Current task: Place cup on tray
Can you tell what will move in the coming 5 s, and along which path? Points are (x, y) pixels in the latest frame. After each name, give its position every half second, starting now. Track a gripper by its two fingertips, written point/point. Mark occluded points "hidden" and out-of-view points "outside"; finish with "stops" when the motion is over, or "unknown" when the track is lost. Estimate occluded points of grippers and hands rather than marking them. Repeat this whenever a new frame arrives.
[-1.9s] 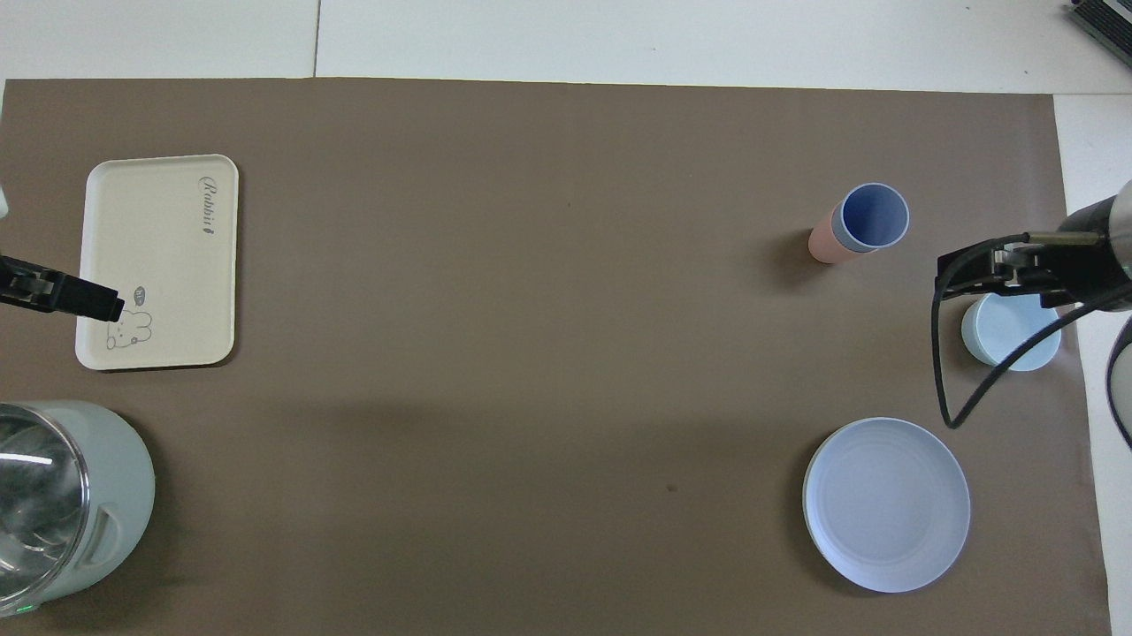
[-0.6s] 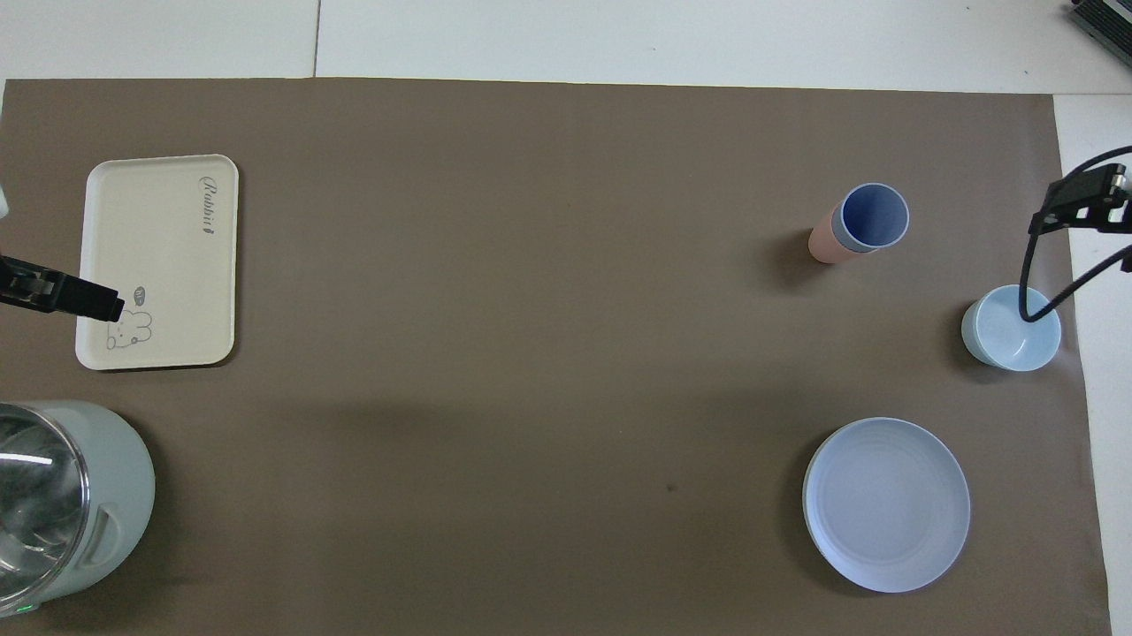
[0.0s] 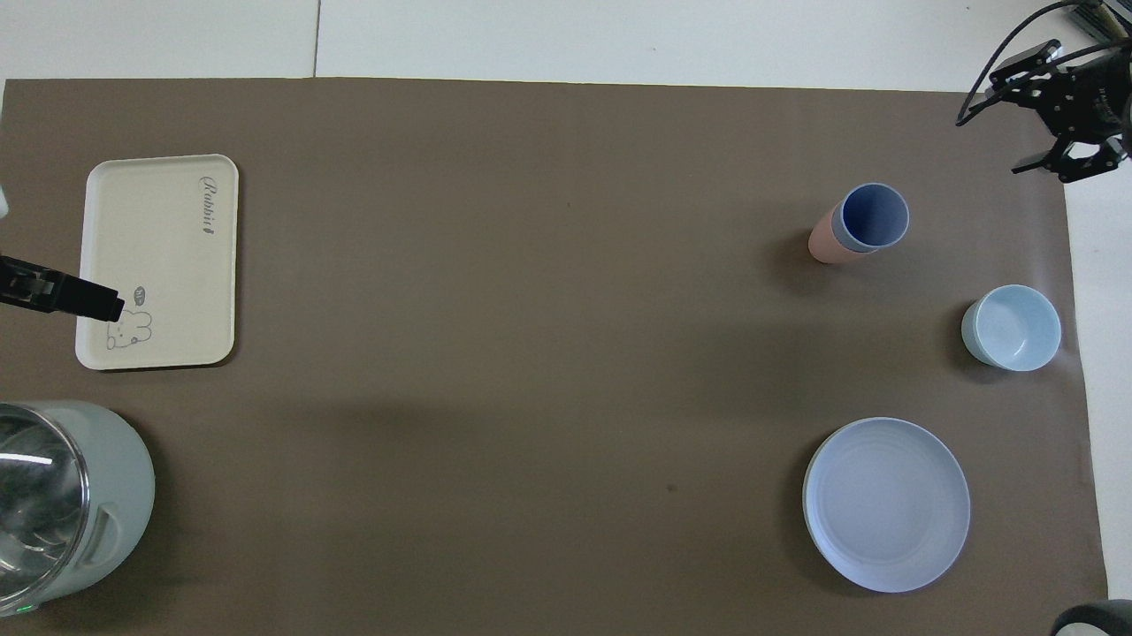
blue cup: (863, 223) (863, 223) (863, 223) (863, 223) (863, 223) (863, 223) (855, 223) (828, 237) (795, 241) (746, 254) (695, 247)
pink cup: (847, 231) (847, 231) (847, 231) (847, 231) (847, 231) (847, 231) (844, 231) (825, 240) (793, 242) (748, 255) (698, 249)
robot's right gripper: (1018, 162)/(978, 106) (957, 196)/(931, 140) (904, 216)/(892, 156) (877, 249)/(865, 190) (876, 259)/(866, 200) (851, 263)/(842, 203) (829, 266)/(822, 207) (806, 272)/(799, 222) (763, 274)/(753, 220) (711, 289)/(698, 233) (671, 287)/(659, 227)

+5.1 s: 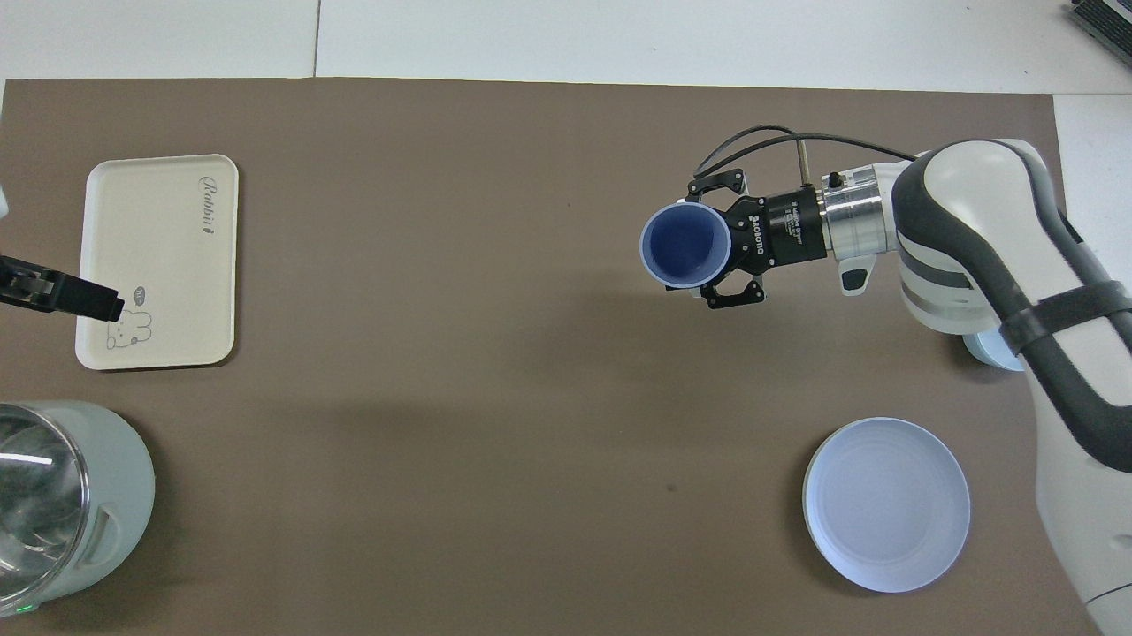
blue cup: (686, 246) (614, 236) (575, 225) (567, 221) (561, 223) (557, 223) (542, 219) (439, 182) (171, 196) (129, 246) (147, 265)
pink cup: (690, 247) (619, 240) (582, 230) (576, 228) (570, 228) (570, 228) (573, 226) (610, 210) (724, 223) (788, 236) (812, 237)
robot's left gripper: (108, 308)/(14, 288) (108, 308)/(14, 288) (219, 294)/(128, 296) (416, 209)/(340, 252) (526, 225)/(467, 261) (537, 232)/(501, 254) (519, 232)/(515, 235) (400, 201)/(396, 205) (125, 204)/(120, 206) (94, 259)/(90, 260) (121, 275)/(117, 275)
robot's right gripper: (665, 285)/(654, 224) (602, 280)/(595, 216) (561, 274)/(561, 210) (562, 269)/(564, 206) (554, 271)/(556, 208) (554, 272)/(556, 209) (556, 269)/(558, 205) (595, 251)/(600, 188) (699, 262)/(705, 210) (768, 270)/(774, 222) (801, 264)/(809, 216)

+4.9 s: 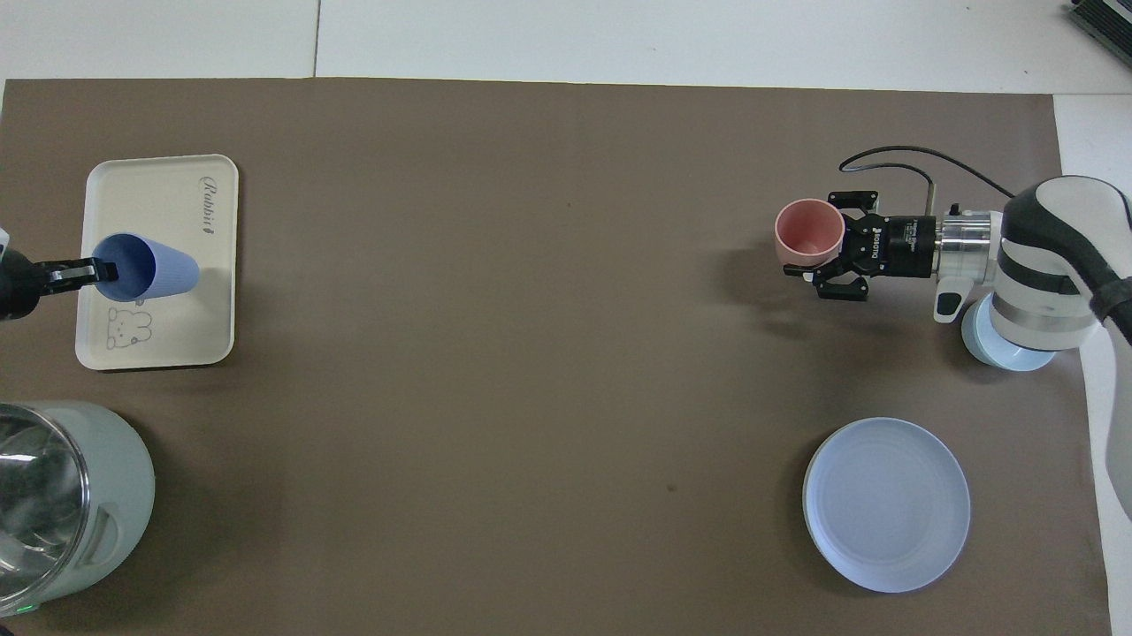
pink cup: (808, 235) (821, 241) (823, 252) stops
robot's left gripper: (118, 275)/(115, 276) (136, 261)/(100, 263) (96, 280)/(17, 261) (178, 316)/(97, 302) (167, 304)/(73, 294) (124, 302)/(25, 286) (129, 299)/(30, 288) (107, 305)/(7, 299) stops
robot's right gripper: (798, 264)/(806, 216) (797, 275)/(802, 227) (793, 279)/(799, 231) (791, 288)/(798, 236) (822, 288)/(832, 228) (898, 290)/(883, 231) (951, 304)/(890, 273) (990, 310)/(907, 292) (1051, 281)/(956, 262) (1048, 285)/(949, 269) (1053, 332)/(951, 318)

